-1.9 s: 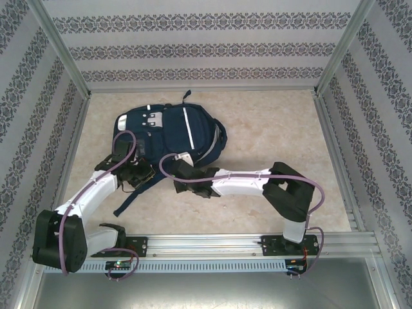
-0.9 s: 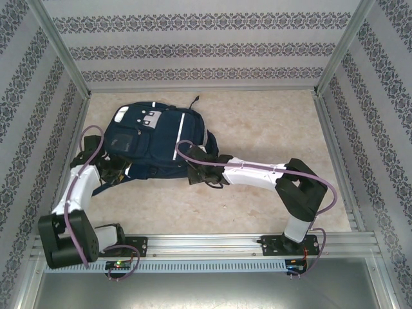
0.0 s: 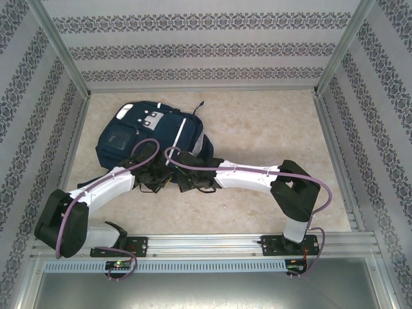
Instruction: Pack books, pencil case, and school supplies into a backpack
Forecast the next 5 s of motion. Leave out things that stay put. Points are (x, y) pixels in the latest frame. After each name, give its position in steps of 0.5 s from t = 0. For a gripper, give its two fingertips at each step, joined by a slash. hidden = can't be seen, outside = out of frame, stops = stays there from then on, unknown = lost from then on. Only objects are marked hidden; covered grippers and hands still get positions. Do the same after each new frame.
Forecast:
navy blue backpack: (153, 140) (145, 140) (144, 140) (156, 138) (158, 137) (157, 137) (156, 137) (155, 137) stops
robot's left gripper: (156, 174)/(156, 174) (133, 171)/(133, 170) (122, 173)/(123, 172) (103, 168)/(112, 161) (124, 190)/(131, 179) (134, 182)/(135, 181) (125, 178)/(125, 178) (114, 182)/(119, 173) (136, 187)/(143, 176) (136, 181)/(136, 180) (131, 174)/(131, 174)
robot's right gripper: (183, 182)/(184, 181) (187, 169)/(188, 169) (188, 170)/(188, 170) (162, 184)/(163, 184) (155, 185)/(156, 185) (156, 185)/(157, 185) (175, 175)/(176, 175) (183, 169)/(184, 168) (167, 180)/(168, 180) (160, 186)/(161, 186) (169, 174)/(170, 174)

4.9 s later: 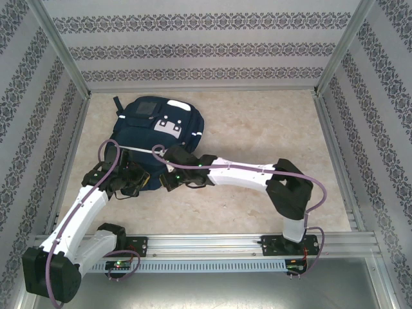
robot's left gripper: (132, 177)/(132, 176) (125, 169)/(125, 168) (130, 181)/(130, 181) (125, 185)/(125, 185) (127, 184)/(127, 183) (130, 181)/(130, 181) (137, 174)/(137, 174) (134, 179)/(135, 177) (126, 182)/(133, 175) (134, 186)/(140, 183) (140, 184)/(145, 183)
robot's right gripper: (166, 179)/(167, 179) (172, 163)/(173, 163) (171, 175)/(171, 175) (151, 185)/(151, 184) (156, 185)/(156, 185) (150, 184)/(151, 183) (175, 173)/(176, 173) (169, 182)/(172, 180) (184, 179)/(191, 177) (170, 170)/(178, 172) (167, 168)/(167, 169)

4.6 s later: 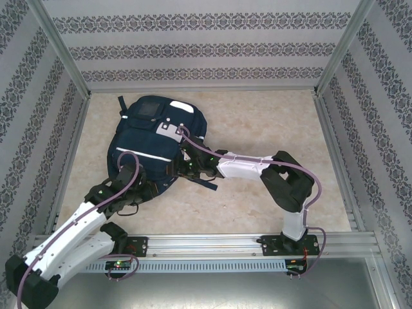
navy blue backpack: (154, 143) (150, 138) (149, 136) (148, 134) (148, 134) (150, 135) (151, 136) (153, 137) (154, 139) stops
robot's left gripper: (135, 186)/(141, 184) (140, 183)/(145, 183) (130, 174)/(140, 173) (131, 170)/(142, 169) (136, 170)/(137, 170) (124, 169)/(125, 169) (132, 175)/(132, 175) (145, 176)/(146, 176) (141, 179)/(152, 174) (130, 190)/(136, 179) (134, 182)/(136, 175)
robot's right gripper: (169, 171)/(178, 173) (165, 167)/(165, 167) (160, 165)/(161, 165) (159, 164)/(159, 165) (159, 164)/(160, 165) (166, 162)/(166, 162) (169, 154)/(175, 157) (180, 157)/(190, 161) (177, 163)/(186, 165) (175, 164)/(180, 167) (177, 168)/(182, 171)

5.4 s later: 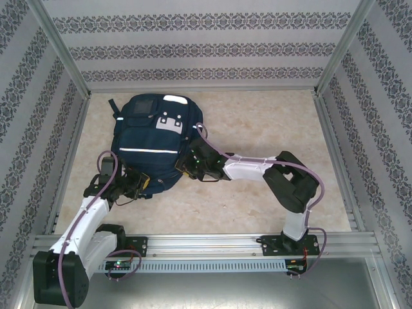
navy blue backpack: (155, 141) (151, 137) (148, 136) (147, 136) (147, 136) (147, 136) (147, 136) (147, 136) (151, 137) (155, 137) (159, 137)
robot's left gripper: (135, 179)/(135, 179) (132, 172)/(132, 172) (132, 172)/(132, 172) (132, 174)/(132, 174) (131, 171)/(131, 171) (132, 172)/(132, 172) (132, 172)/(132, 172) (132, 172)/(132, 172) (133, 172)/(133, 172) (131, 172)/(132, 171) (144, 166)/(144, 166)
robot's right gripper: (178, 166)/(183, 170) (174, 156)/(175, 156) (166, 143)/(166, 143) (192, 156)/(196, 164) (175, 165)/(180, 168) (159, 172)/(167, 170) (159, 181)/(167, 177) (161, 177)/(161, 177) (173, 170)/(174, 170) (197, 151)/(197, 151) (206, 141)/(207, 141)

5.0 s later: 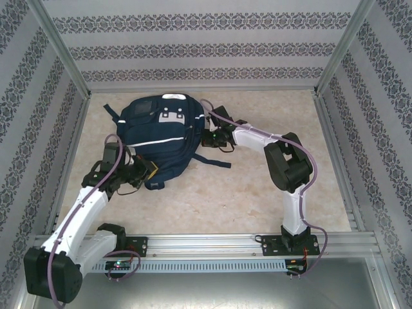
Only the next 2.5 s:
navy blue backpack: (159, 137) (167, 137) (174, 136) stops
robot's left gripper: (144, 167)/(144, 166) (174, 160)/(180, 155) (144, 137)/(167, 127) (85, 155)/(108, 143) (98, 155)/(120, 149) (105, 151)/(127, 147)
robot's right gripper: (206, 141)/(207, 141) (226, 123)/(243, 128) (248, 127)/(271, 131) (261, 140)/(285, 141) (268, 142)/(290, 143) (268, 140)/(290, 140)

